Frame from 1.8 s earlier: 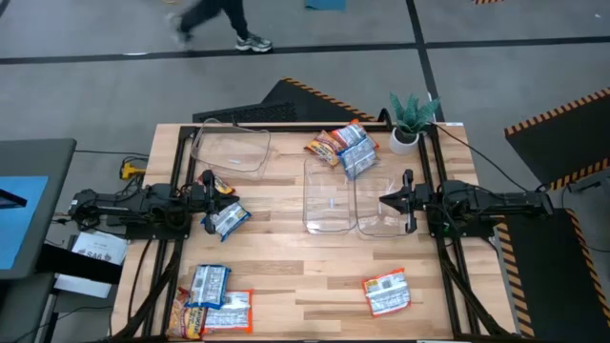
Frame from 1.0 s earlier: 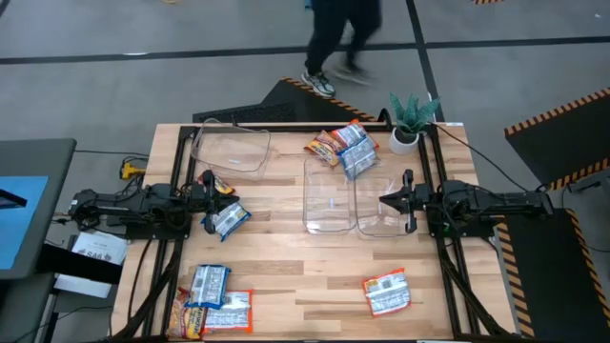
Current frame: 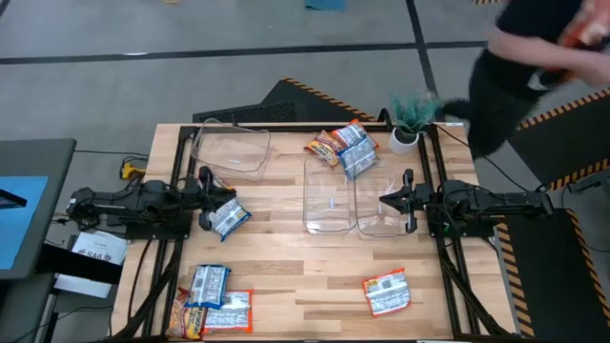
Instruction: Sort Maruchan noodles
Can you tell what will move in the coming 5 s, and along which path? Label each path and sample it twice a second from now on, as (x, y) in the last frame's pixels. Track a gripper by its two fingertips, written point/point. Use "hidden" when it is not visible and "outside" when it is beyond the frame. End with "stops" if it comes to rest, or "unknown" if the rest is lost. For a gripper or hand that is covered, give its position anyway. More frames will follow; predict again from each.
blue noodle packet: (227, 218) (227, 218) (227, 218) (227, 216) hidden hidden (267, 235) (266, 230) (265, 226) (267, 224) (270, 223)
robot's left gripper: (235, 191)/(235, 194) (244, 204)/(245, 219) (243, 207)/(244, 221) (234, 206)/(237, 219) (235, 210)/(235, 211) (257, 205)/(257, 205) (255, 220)/(255, 223) (266, 227)/(264, 244) (264, 231)/(264, 233) (263, 221)/(263, 221) (250, 221)/(249, 227)

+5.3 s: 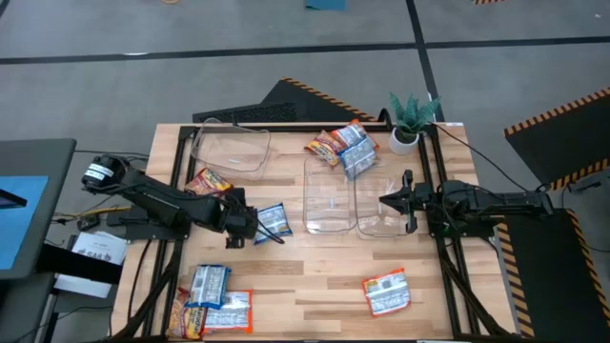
blue noodle packet: (270, 223) (273, 222) (278, 222) (283, 221) (287, 221) (282, 211) (254, 161) (235, 137) (232, 144) (230, 151) (229, 153)
robot's left gripper: (248, 208)/(247, 223) (257, 208)/(255, 225) (264, 208)/(261, 224) (269, 211)/(265, 227) (268, 220)/(267, 224) (263, 216)/(263, 216) (241, 153)/(241, 153) (216, 147)/(217, 148) (238, 162)/(244, 173) (234, 264)/(229, 278) (230, 276)/(225, 289)

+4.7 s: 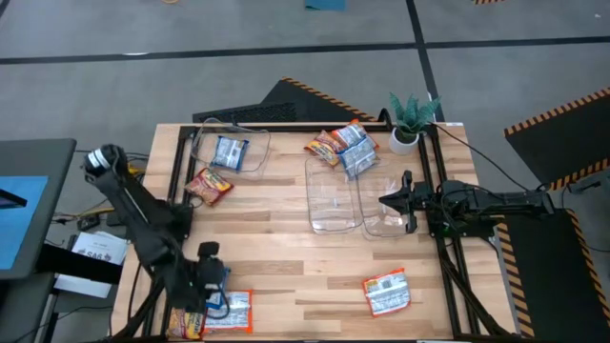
blue noodle packet: (208, 286) (208, 286) (208, 286) (206, 285) (203, 285) (201, 284) (194, 279) hidden (235, 192) (239, 167) (242, 141)
robot's left gripper: (226, 277)/(222, 291) (237, 272)/(230, 283) (229, 264)/(228, 277) (222, 262)/(229, 273) (222, 268)/(230, 278) (217, 266)/(224, 276) (218, 266)/(219, 266) (237, 244)/(237, 244) (239, 174)/(239, 174) (250, 127)/(250, 127) (252, 131)/(252, 131)

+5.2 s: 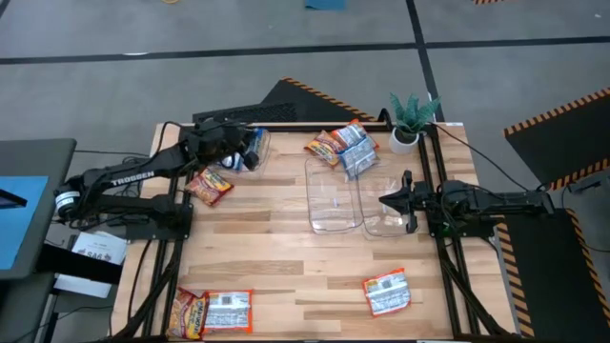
blue noodle packet: (246, 147) (236, 152) stops
robot's left gripper: (256, 132)/(256, 132) (253, 125)/(261, 133) (275, 167)/(276, 181) (273, 162)/(276, 176) (273, 168)/(276, 181) (268, 165)/(273, 177) (267, 170)/(272, 182) stops
robot's right gripper: (380, 201)/(380, 198) (385, 194)/(385, 191) (394, 182)/(394, 180) (359, 150)/(361, 149) (352, 145)/(357, 140) (359, 142)/(367, 140) (359, 145)/(365, 145) (363, 144)/(364, 144) (358, 136)/(358, 136) (357, 143)/(366, 141) (362, 146)/(375, 146)

